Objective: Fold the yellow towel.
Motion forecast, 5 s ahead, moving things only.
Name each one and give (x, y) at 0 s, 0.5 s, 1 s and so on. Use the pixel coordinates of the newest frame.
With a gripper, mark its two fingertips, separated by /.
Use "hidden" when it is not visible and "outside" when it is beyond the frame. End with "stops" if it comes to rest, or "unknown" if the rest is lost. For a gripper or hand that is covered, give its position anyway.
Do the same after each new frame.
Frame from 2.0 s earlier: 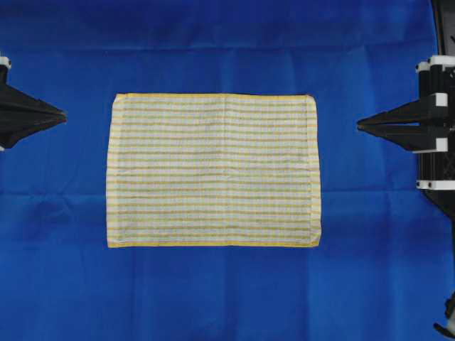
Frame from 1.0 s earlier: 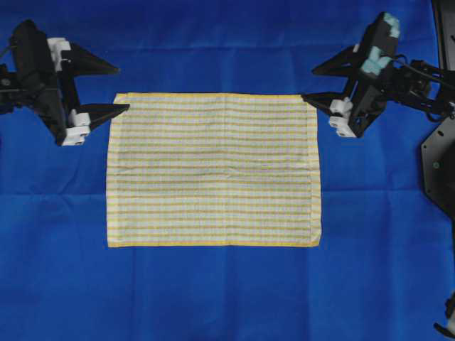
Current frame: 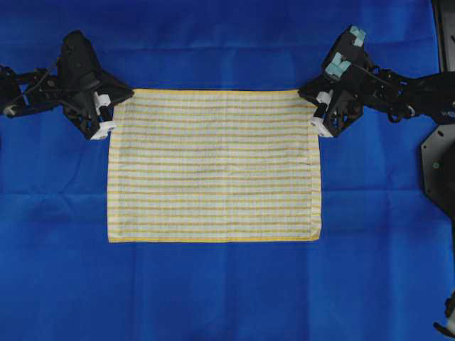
yellow checked towel: (215, 166) (215, 163) (215, 158) (215, 173) (214, 187) (214, 196) stops
robot's left gripper: (126, 92)/(128, 96) (126, 88)/(127, 92) (130, 81)/(131, 85) (117, 120)/(118, 125) (112, 173)/(112, 178) (116, 205)/(115, 210) (117, 206)/(116, 211) (124, 191)/(117, 229) (127, 145)/(130, 177) (123, 144)/(126, 164) (119, 155)/(121, 168)
robot's right gripper: (304, 92)/(308, 88) (304, 88)/(307, 84) (306, 83)/(309, 79) (306, 121)/(308, 116) (307, 174)/(308, 168) (311, 199)/(312, 193) (306, 211)/(306, 206) (302, 234)/(305, 193) (303, 173)/(314, 140) (304, 174)/(317, 143) (305, 167)/(311, 153)

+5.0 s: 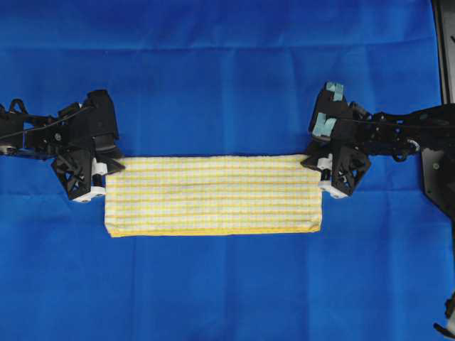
yellow checked towel: (213, 195) (213, 195) (219, 172) (221, 161) (228, 153) (240, 140) (255, 139) (279, 139) (272, 141) (241, 151) (230, 152)
robot's left gripper: (119, 155)/(121, 168) (121, 160)/(122, 164) (134, 153)/(134, 157) (132, 155)/(132, 159) (162, 210)/(161, 215) (228, 230)/(227, 235) (270, 240)/(269, 244) (300, 243)/(299, 248) (282, 235)/(281, 239) (225, 231)/(224, 235) (214, 232)/(213, 238)
robot's right gripper: (305, 167)/(311, 153) (306, 167)/(308, 162) (311, 154)/(312, 149) (306, 145)/(307, 139) (279, 72)/(282, 67) (256, 32)/(259, 27) (253, 28)/(256, 24) (283, 30)/(286, 26) (267, 33)/(270, 29) (219, 44)/(222, 39) (201, 54)/(204, 49)

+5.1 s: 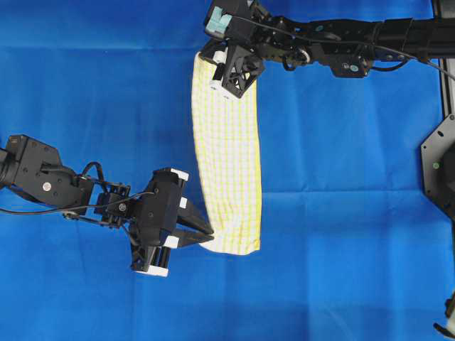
yellow checked towel: (228, 153) (224, 153) (221, 153) (221, 153) (221, 153) (221, 153) (221, 153) (225, 146) (221, 137) (221, 141) (221, 149)
robot's left gripper: (214, 231)/(212, 239) (193, 216)/(187, 252) (162, 191)/(157, 229) (171, 132)/(173, 173) (175, 87)/(183, 130) (183, 44)/(200, 81) (189, 44)/(203, 69) (199, 55)/(201, 59) (195, 42)/(198, 46) (200, 41)/(202, 45) (203, 59)/(205, 64)
robot's right gripper: (201, 54)/(203, 49) (195, 71)/(213, 41) (237, 68)/(254, 38) (274, 91)/(288, 58) (263, 70)/(281, 40) (243, 57)/(265, 32) (241, 61)/(264, 40) (246, 52)/(251, 49) (245, 49)/(250, 46) (243, 36)/(248, 32) (244, 53)/(249, 48)

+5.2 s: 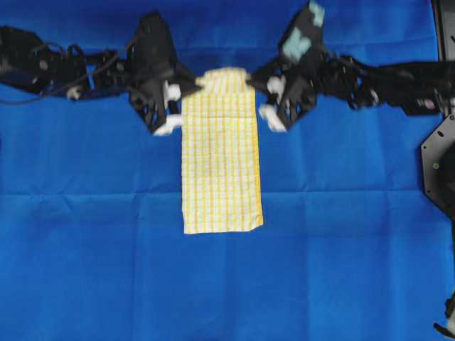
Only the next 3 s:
yellow checked towel: (221, 152) (221, 171) (220, 179) stops
robot's left gripper: (200, 84)/(202, 88) (197, 168)/(197, 173) (194, 204)/(193, 209) (196, 206)/(196, 211) (192, 192)/(189, 225) (163, 182)/(158, 217) (111, 163)/(103, 201)
robot's right gripper: (248, 81)/(252, 76) (251, 163)/(253, 156) (252, 203)/(253, 196) (252, 210)/(254, 202) (248, 233)/(255, 192) (277, 226)/(277, 185) (334, 191)/(329, 147)

